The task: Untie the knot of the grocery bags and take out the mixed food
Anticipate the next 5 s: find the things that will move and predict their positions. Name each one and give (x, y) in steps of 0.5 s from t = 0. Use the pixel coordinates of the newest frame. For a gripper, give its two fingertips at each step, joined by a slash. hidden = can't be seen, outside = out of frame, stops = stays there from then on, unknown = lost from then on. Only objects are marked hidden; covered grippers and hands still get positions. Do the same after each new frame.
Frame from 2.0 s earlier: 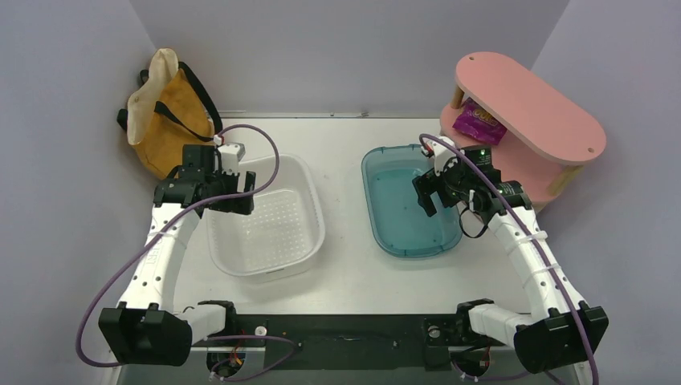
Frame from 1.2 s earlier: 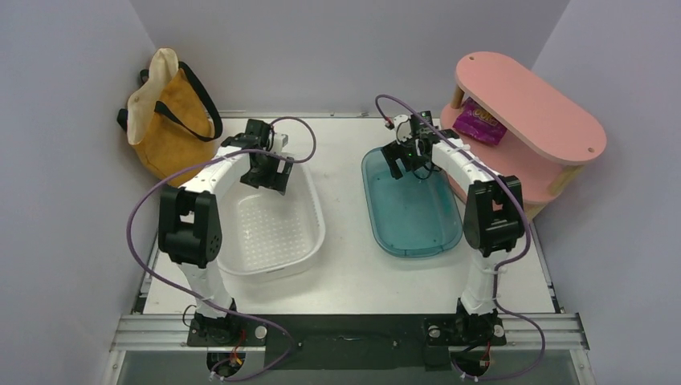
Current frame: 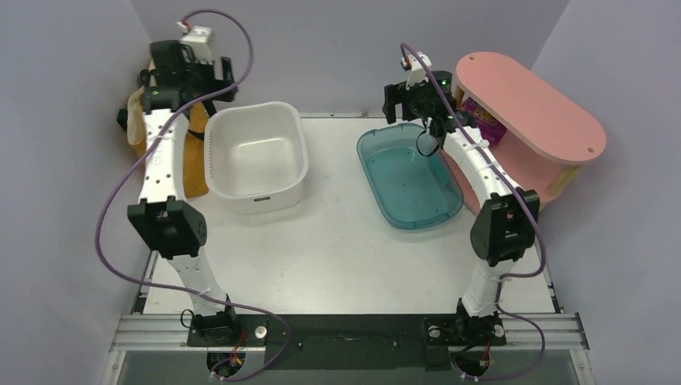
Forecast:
yellow canvas tote bag: (172, 126) (172, 126) (172, 126) (172, 126) (172, 125) (172, 123) (167, 111) (160, 82) (194, 60) (338, 147) (325, 202)
robot's left gripper: (209, 85)/(238, 89) (134, 87)/(170, 90) (127, 96)/(162, 103) (131, 88)/(164, 100) (157, 98)/(170, 102) (159, 97)/(163, 98) (145, 81)/(148, 82) (123, 40)/(127, 40) outside (342, 130)/(343, 131) (328, 180)/(329, 183)
robot's right gripper: (383, 110)/(410, 100) (387, 129)/(414, 119) (389, 137)/(414, 125) (389, 138)/(414, 126) (390, 138)/(415, 126) (392, 137)/(416, 126) (392, 136)/(416, 126) (391, 136)/(415, 126) (398, 127)/(423, 118) (431, 122)/(458, 119) (426, 137)/(452, 132)

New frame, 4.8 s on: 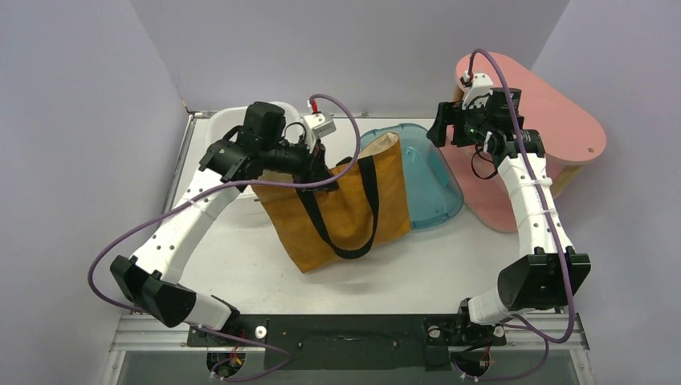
yellow canvas tote bag: (336, 204) (309, 198) (296, 231) (319, 226) (331, 222) (323, 221) (324, 221) (335, 215) (334, 215) (334, 207) (333, 213)
red and brown snack packet: hidden hidden hidden hidden hidden (362, 208) (363, 215) (366, 221) (362, 223) (363, 216) (362, 218)
robot's left gripper: (338, 183)/(339, 185) (316, 175)/(317, 178) (306, 198)/(306, 201) (325, 204)/(325, 213) (317, 205)/(318, 227) (293, 164)/(301, 184) (294, 178)/(295, 197) (294, 174)/(296, 176) (292, 165)/(294, 167) (294, 163)/(303, 185) (313, 229)/(312, 244)
robot's right gripper: (429, 135)/(455, 131) (424, 138)/(448, 133) (414, 141)/(438, 135) (396, 145)/(419, 136) (380, 168)/(397, 150) (377, 182)/(390, 151) (386, 204)/(396, 173) (387, 203)/(397, 169) (356, 203)/(360, 172) (352, 178)/(353, 175) (351, 183)/(352, 181)

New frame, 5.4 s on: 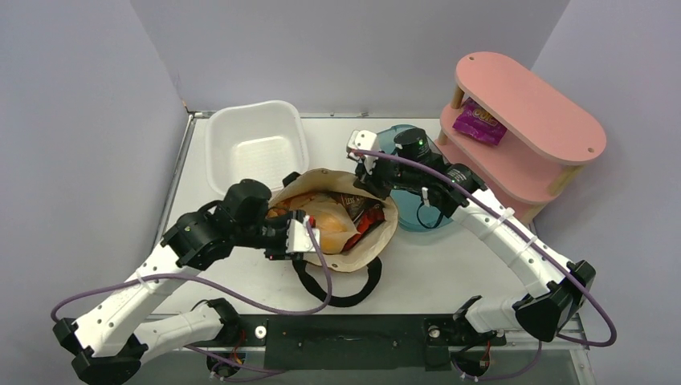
yellow canvas tote bag: (332, 219) (330, 224) (326, 220) (324, 215) (325, 220) (324, 221) (322, 222) (319, 221) (311, 218) (278, 223) (228, 230)
orange plastic grocery bag: (319, 223) (319, 224) (316, 221) (315, 220) (317, 223) (317, 223) (317, 223) (316, 219) (314, 207) (305, 182) (331, 152)
robot's left gripper: (307, 232)/(306, 249) (279, 165)/(293, 182) (279, 181)/(291, 191) (287, 185)/(289, 186) (289, 185)/(291, 186) (289, 185)/(291, 186) (285, 183)/(287, 184) (280, 181)/(282, 181) (267, 173)/(269, 173) (228, 197)/(230, 198) (149, 201)/(152, 202)
robot's right gripper: (353, 184)/(355, 182) (352, 192)/(353, 190) (353, 189)/(355, 186) (324, 200)/(331, 176) (305, 242)/(305, 224) (294, 243)/(294, 213) (294, 232)/(292, 216) (296, 217)/(296, 215) (307, 191)/(308, 189) (331, 158)/(332, 155) (348, 122)/(350, 120)

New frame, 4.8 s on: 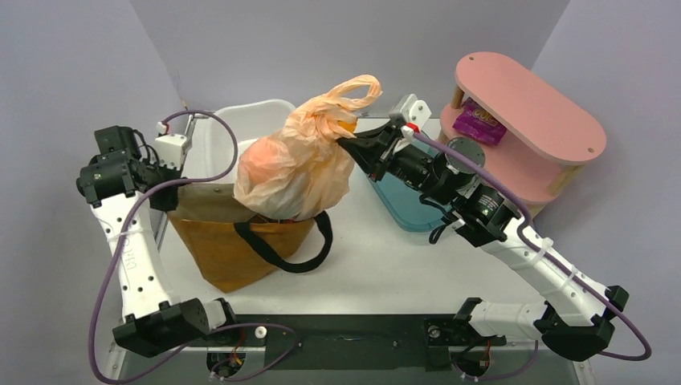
yellow canvas tote bag: (240, 232) (209, 228) (183, 200) (172, 175) (172, 172) (169, 170) stops
orange plastic grocery bag: (297, 162) (382, 136) (352, 177) (341, 202) (324, 211) (333, 223) (342, 235) (348, 242) (348, 239) (348, 236) (349, 232)
red and brown snack packet: hidden (238, 224) (206, 230) hidden hidden hidden hidden hidden hidden hidden hidden
robot's left gripper: (174, 202)/(177, 203) (138, 187)/(141, 189) (132, 119)/(140, 127) (127, 85)/(150, 96) (189, 109)/(211, 122) (288, 200)/(297, 216) (293, 199)/(303, 213) (297, 210)/(306, 225) (316, 205)/(324, 221) (308, 205)/(309, 206) (288, 217)/(290, 218)
robot's right gripper: (339, 137)/(341, 135) (366, 108)/(368, 106) (358, 153)/(360, 151) (333, 185)/(334, 184) (338, 208)/(339, 206) (362, 237)/(365, 217) (348, 231)/(351, 213) (338, 230)/(339, 225) (338, 224)/(338, 221) (354, 220)/(355, 218) (386, 210)/(387, 208)

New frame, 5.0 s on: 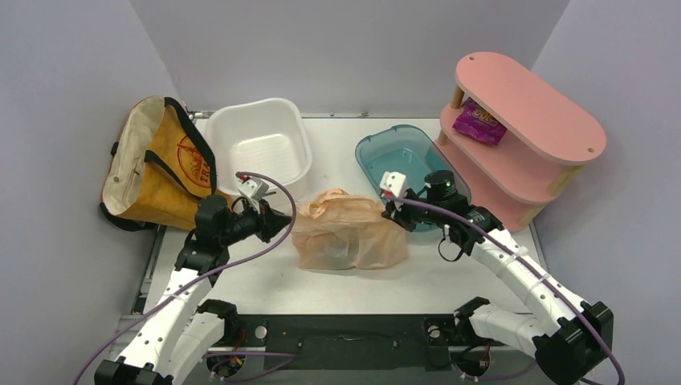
orange plastic grocery bag: (349, 232) (351, 233) (349, 231) (340, 222) (335, 220) (331, 221) (324, 224) (323, 225) (322, 229) (321, 243) (329, 235)
robot's left gripper: (290, 217)/(292, 218) (295, 228)/(296, 229) (284, 223)/(286, 225) (269, 194)/(279, 206) (334, 186)/(335, 189) (277, 221)/(284, 229) (263, 186)/(274, 199) (300, 238)/(302, 254) (302, 233)/(304, 251) (294, 248)/(294, 265) (283, 251)/(283, 267)
robot's right gripper: (382, 214)/(383, 212) (369, 220)/(380, 198) (365, 184)/(366, 182) (364, 160)/(366, 159) (357, 160)/(359, 159) (391, 159)/(392, 158) (389, 162)/(391, 162) (377, 189)/(399, 170) (336, 192)/(351, 161) (337, 224)/(343, 195) (383, 172)/(385, 171)

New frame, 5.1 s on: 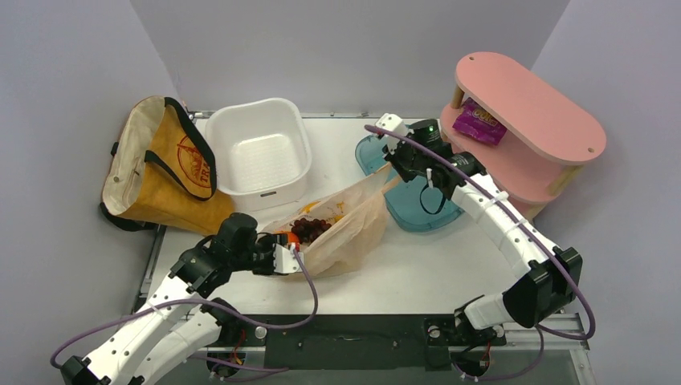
orange plastic grocery bag: (330, 233) (327, 232) (325, 238) (326, 245) (328, 249) (331, 249) (332, 243) (330, 250) (326, 249) (325, 246) (323, 243)
robot's left gripper: (284, 245)/(285, 260) (291, 234)/(292, 250) (293, 226)/(299, 243) (274, 248)/(278, 265) (294, 252)/(294, 270) (308, 261)/(305, 278) (301, 290)/(299, 293) (323, 249)/(324, 267) (322, 236)/(323, 250) (327, 239)/(326, 256) (332, 234)/(332, 251)
robot's right gripper: (395, 165)/(396, 164) (384, 177)/(405, 152) (341, 212)/(345, 185) (383, 269)/(375, 241) (345, 234)/(348, 201) (336, 231)/(338, 217) (354, 191)/(355, 189) (344, 201)/(354, 182) (368, 178)/(381, 161) (375, 176)/(389, 160) (377, 175)/(391, 159)

